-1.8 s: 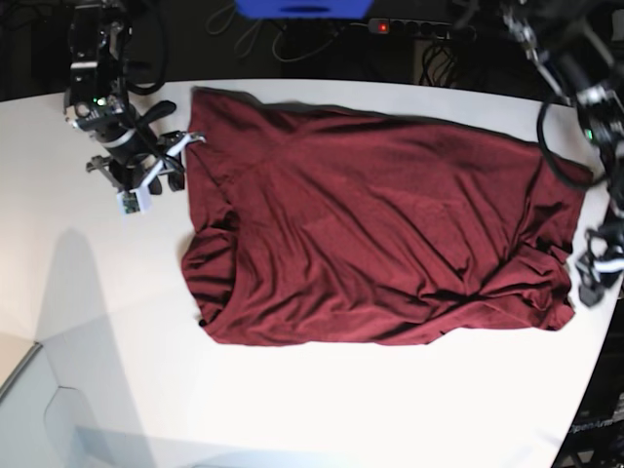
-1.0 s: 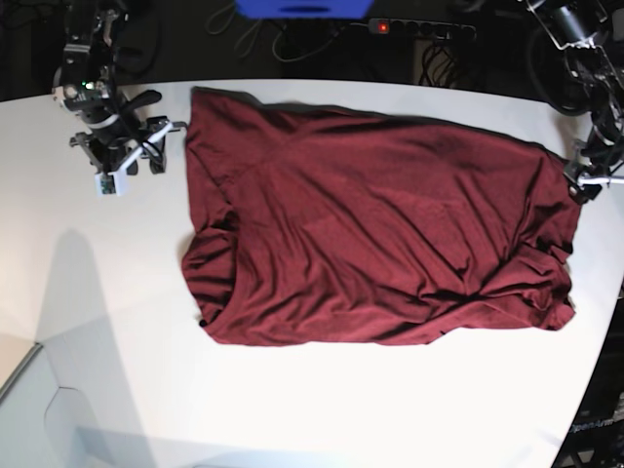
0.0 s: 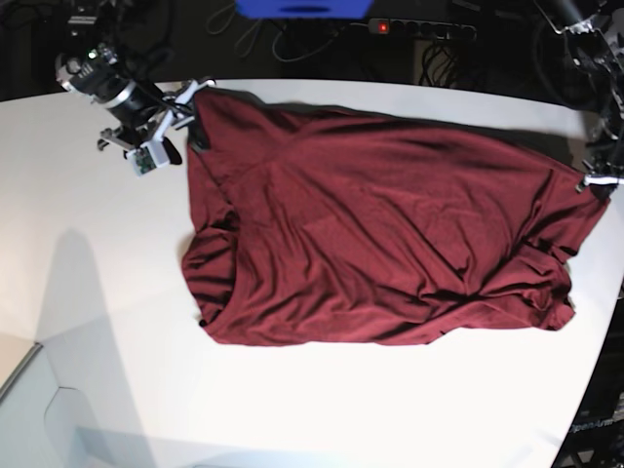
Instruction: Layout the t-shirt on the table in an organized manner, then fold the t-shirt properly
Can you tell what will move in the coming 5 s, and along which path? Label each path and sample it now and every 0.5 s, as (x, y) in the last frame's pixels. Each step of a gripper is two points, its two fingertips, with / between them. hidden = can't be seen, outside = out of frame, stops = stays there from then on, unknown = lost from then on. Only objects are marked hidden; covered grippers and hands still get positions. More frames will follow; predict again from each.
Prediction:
dark red t-shirt: (378, 226) (383, 225) (385, 225) (380, 235) (366, 258) (322, 329) (278, 400) (275, 400) (278, 385) (314, 386) (259, 429)
robot's left gripper: (600, 200)/(599, 201) (619, 196)/(618, 197) (619, 196)/(619, 197) outside outside (607, 410)/(606, 411) outside outside (584, 435)/(583, 436) outside outside
robot's right gripper: (207, 148)/(183, 160) (234, 105)/(212, 117) (253, 100)/(232, 112) (230, 130)/(228, 131) (175, 252)/(174, 253) (113, 364)/(112, 364) outside outside (53, 396)/(52, 396) outside outside

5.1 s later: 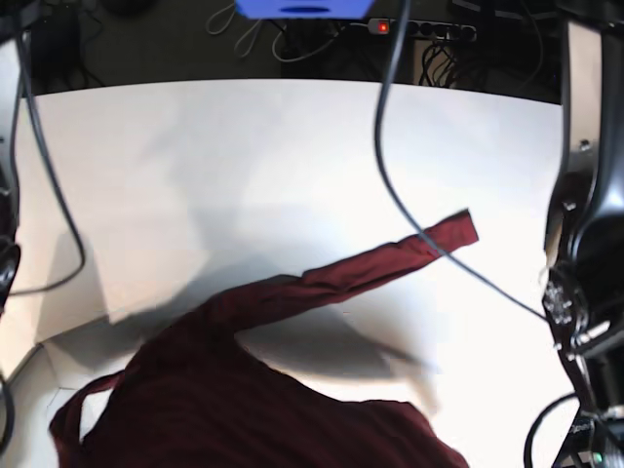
dark red t-shirt: (244, 439) (239, 419) (234, 400) (268, 322) (289, 297) (289, 276) (277, 266) (281, 262) (288, 258) stops
robot's left gripper: outside outside outside (503, 358)/(502, 358) (511, 291)/(510, 291) (551, 250)/(550, 251) (521, 258)/(520, 258) (515, 217)/(515, 217) (500, 141)/(489, 149) (586, 231)/(576, 246) (503, 326)/(481, 339)
robot's right gripper: outside outside outside (45, 358)/(43, 358) (88, 254)/(87, 254) (80, 218)/(79, 218) (119, 179)/(102, 186) (98, 193)/(80, 198) (141, 197)/(124, 205) (155, 193)/(138, 200) (151, 187)/(133, 194)

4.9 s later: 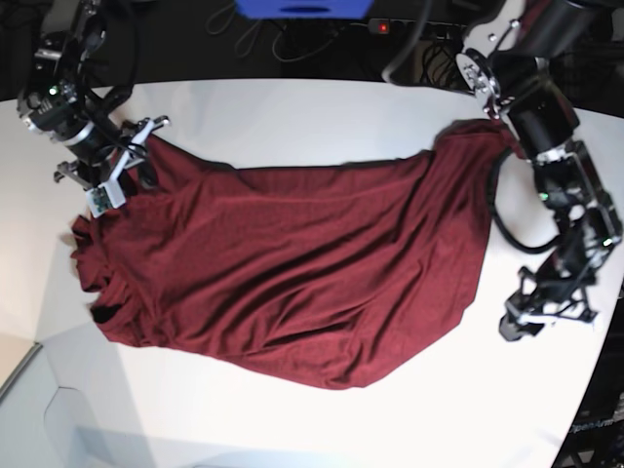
dark red t-shirt: (288, 256) (288, 256) (279, 258) (270, 259) (261, 260) (253, 254) (249, 251) (246, 249) (246, 249) (245, 250) (249, 255)
robot's left gripper: (521, 323)/(503, 339) (475, 305)/(452, 315) (472, 305)/(461, 310) (450, 316)/(449, 316) (331, 367)/(330, 366) (244, 246)/(243, 245) (385, 277)/(363, 272) (464, 222)/(446, 224) (472, 238)/(453, 240) (474, 250)/(460, 253) (477, 460)/(474, 461)
robot's right gripper: (154, 187)/(137, 194) (152, 187)/(134, 195) (151, 189)/(134, 196) (152, 181)/(135, 189) (153, 175)/(136, 183) stops

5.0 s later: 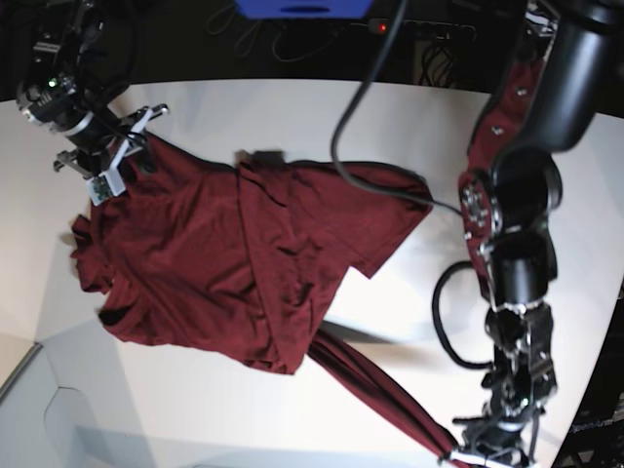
dark red t-shirt: (249, 255) (252, 259) (253, 261) (253, 261) (253, 261) (253, 261) (253, 261) (253, 261) (253, 261) (257, 263) (262, 264)
robot's left gripper: (477, 460)/(474, 461) outside (480, 456)/(459, 462) (434, 307)/(413, 313) (287, 234)/(261, 225) (295, 234)/(271, 226) (313, 242)/(290, 237) (318, 235)/(295, 229) (299, 232)/(278, 226) (319, 302)/(318, 302) (511, 343)/(510, 343)
robot's right gripper: (154, 174)/(137, 181) (154, 171)/(137, 178) (154, 174)/(137, 181) (152, 178)/(135, 186) (144, 186)/(126, 193) (134, 184)/(117, 191) (134, 179)/(117, 186) (134, 180)/(117, 186) (137, 177)/(120, 183) stops

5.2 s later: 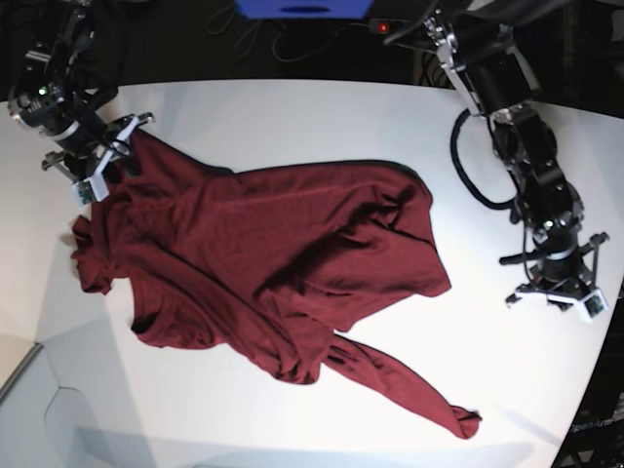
dark red t-shirt: (263, 263) (263, 263) (263, 263) (264, 263) (275, 264) (297, 265) (317, 263) (317, 263) (317, 262) (317, 256) (317, 252)
robot's left gripper: (558, 312)/(558, 313) (481, 277)/(461, 285) (459, 298)/(424, 307) (465, 277)/(434, 285) (452, 278)/(451, 278) (579, 231)/(578, 231) (577, 195)/(570, 201) (586, 212)/(570, 226) (574, 203)/(559, 217) (582, 197)/(567, 210) (590, 214)/(575, 228)
robot's right gripper: (138, 177)/(121, 182) (139, 176)/(122, 182) (140, 174)/(123, 181) (139, 175)/(123, 181) (138, 173)/(121, 179) (139, 175)/(122, 181) (158, 173)/(142, 180) (166, 204)/(130, 218) (174, 224)/(141, 231) (155, 203)/(154, 203) (177, 189)/(176, 190)

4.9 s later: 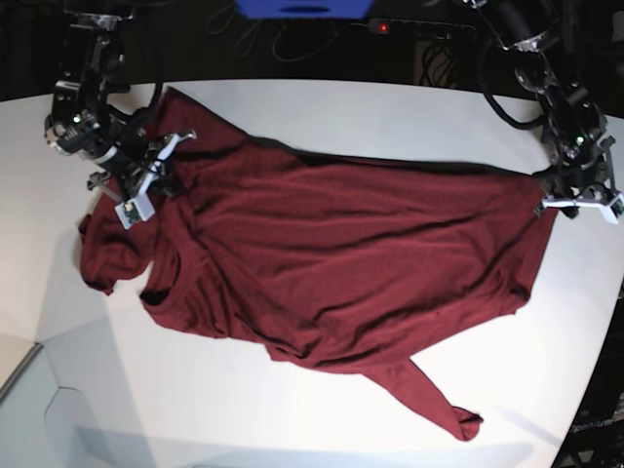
dark red t-shirt: (317, 253) (317, 252) (318, 252) (318, 252) (318, 252) (333, 252) (336, 261) (345, 308) (351, 375) (327, 409) (335, 409)
robot's left gripper: (583, 206)/(568, 219) (594, 205)/(578, 218) (581, 182)/(565, 194) (569, 191)/(554, 203) (552, 204)/(543, 210) (602, 247)/(601, 247) outside outside outside outside outside
robot's right gripper: (178, 193)/(177, 194) (184, 175)/(183, 175) (181, 175)/(180, 176) (183, 176)/(182, 177) (182, 176)/(181, 177) (171, 207)/(169, 208) (97, 268)/(95, 268) (85, 336)/(83, 337) (39, 465)/(37, 465) outside outside

